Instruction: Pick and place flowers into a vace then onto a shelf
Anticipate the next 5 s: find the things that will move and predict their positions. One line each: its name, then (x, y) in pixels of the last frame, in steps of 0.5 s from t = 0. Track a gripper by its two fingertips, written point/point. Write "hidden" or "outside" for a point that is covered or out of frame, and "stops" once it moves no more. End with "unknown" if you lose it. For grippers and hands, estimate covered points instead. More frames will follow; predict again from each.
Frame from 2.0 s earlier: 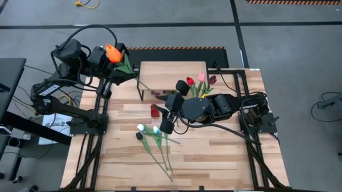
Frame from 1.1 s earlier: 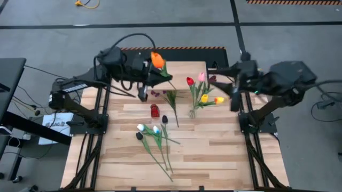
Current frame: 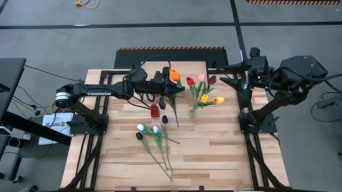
orange tulip: (179, 84) (184, 87) (186, 90) (186, 93) (187, 96) (188, 100) (188, 104) (189, 108) stops
robot's left gripper: (185, 88)/(185, 88) (189, 90)/(189, 90) (189, 88)/(189, 88) (192, 90)/(192, 90) (192, 92)/(192, 96) (192, 94)/(191, 101) (191, 93)/(189, 101) (176, 92)/(171, 100) (138, 82)/(134, 92) (116, 93)/(111, 103) (109, 97)/(104, 107)
robot's right gripper: (220, 78)/(222, 69) (220, 78)/(222, 69) (220, 78)/(222, 69) (220, 79)/(222, 69) (220, 79)/(222, 69) (220, 78)/(222, 69) (220, 78)/(222, 69) (216, 84)/(218, 74) (194, 109)/(196, 99) (177, 137)/(180, 128) (164, 159)/(169, 152)

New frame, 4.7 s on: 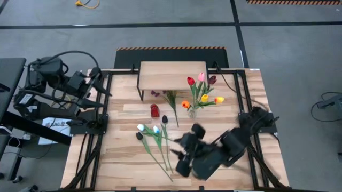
black tulip: (153, 156) (153, 156) (153, 156) (153, 156) (153, 156) (153, 156) (152, 154) (149, 146) (145, 131) (141, 113) (135, 97)
robot's right gripper: (171, 149)/(175, 140) (163, 165)/(167, 158) (155, 169)/(158, 163) (157, 164)/(160, 159) (159, 167)/(161, 162) (159, 161)/(159, 161) (158, 161)/(158, 161) (156, 155)/(156, 155) (154, 142)/(154, 142) (153, 127)/(153, 127) (144, 111)/(144, 111)

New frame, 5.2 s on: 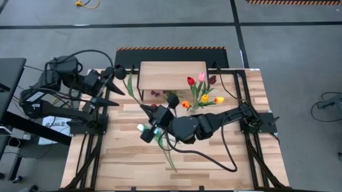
black tulip: (132, 90) (132, 90) (133, 90) (133, 91) (135, 91) (136, 91) (141, 91) (146, 91) (151, 92) (155, 99) (159, 106)
robot's left gripper: (124, 96)/(119, 105) (135, 92)/(129, 102) (137, 91)/(130, 101) (136, 91)/(133, 97) (135, 92)/(135, 93) (138, 90)/(138, 90) (145, 98)/(145, 98) (153, 92)/(153, 92) (152, 90)/(152, 90) (151, 92)/(151, 92) (157, 95)/(156, 98)
robot's right gripper: (141, 106)/(141, 106) (140, 104)/(140, 103) (140, 104)/(140, 104) (140, 105)/(140, 105) (141, 111)/(144, 105) (165, 115)/(167, 106) (200, 120)/(199, 112) (202, 118)/(201, 111) (202, 118)/(201, 111) (202, 119)/(201, 112) (203, 121)/(202, 114)

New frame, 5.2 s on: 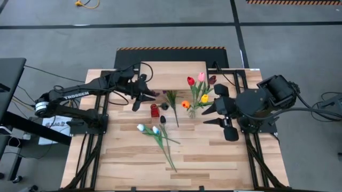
robot's left gripper: (156, 96)/(156, 99) (142, 100)/(142, 103) (125, 95)/(125, 99) (117, 98)/(116, 102) (118, 102)/(116, 106) (118, 104)/(116, 108) stops
robot's right gripper: (204, 123)/(202, 115) (204, 124)/(203, 117) (191, 143)/(191, 137) (168, 162)/(171, 157) (159, 166)/(162, 163) (158, 149)/(161, 146) (157, 147)/(160, 144) (158, 151)/(161, 148) (159, 152)/(161, 151) stops

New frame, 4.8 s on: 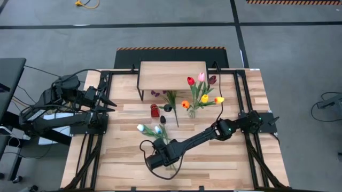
white tulip: (164, 148) (164, 148) (164, 148) (164, 147) (163, 147) (162, 147) (156, 151) (147, 146) (137, 127) (130, 113) (127, 110)
white tulip: (157, 134) (157, 134) (157, 134) (157, 134) (157, 134) (155, 135) (151, 142) (150, 146) stops
black tulip: (167, 143) (167, 143) (167, 143) (168, 143) (168, 142) (166, 143) (163, 146) stops
robot's right gripper: (160, 152)/(160, 152) (163, 151)/(164, 150) (160, 149)/(161, 148) (160, 147)/(163, 145) (160, 148)/(164, 144) (162, 147)/(162, 147) (153, 153)/(153, 153) (143, 150)/(143, 149) (133, 121)/(133, 121) (119, 111)/(119, 111) (119, 109)/(119, 109)

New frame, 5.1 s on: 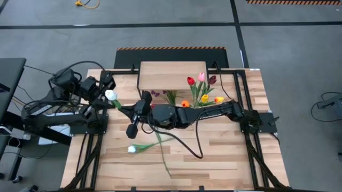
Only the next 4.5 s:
white tulip: (126, 110) (124, 110) (125, 99) (130, 99) (135, 100) (140, 100) (143, 101) (144, 102) stops
robot's left gripper: (119, 104)/(116, 108) (119, 107)/(119, 107) (122, 98)/(122, 98) (129, 91)/(129, 91) (135, 98)/(135, 98) (139, 98)/(139, 98) (143, 99)/(143, 99) (146, 98)/(147, 102) (144, 99)/(145, 105) (138, 98)/(139, 104)
robot's right gripper: (119, 108)/(119, 108) (118, 112)/(120, 109) (123, 121)/(126, 112) (133, 123)/(136, 115) stops

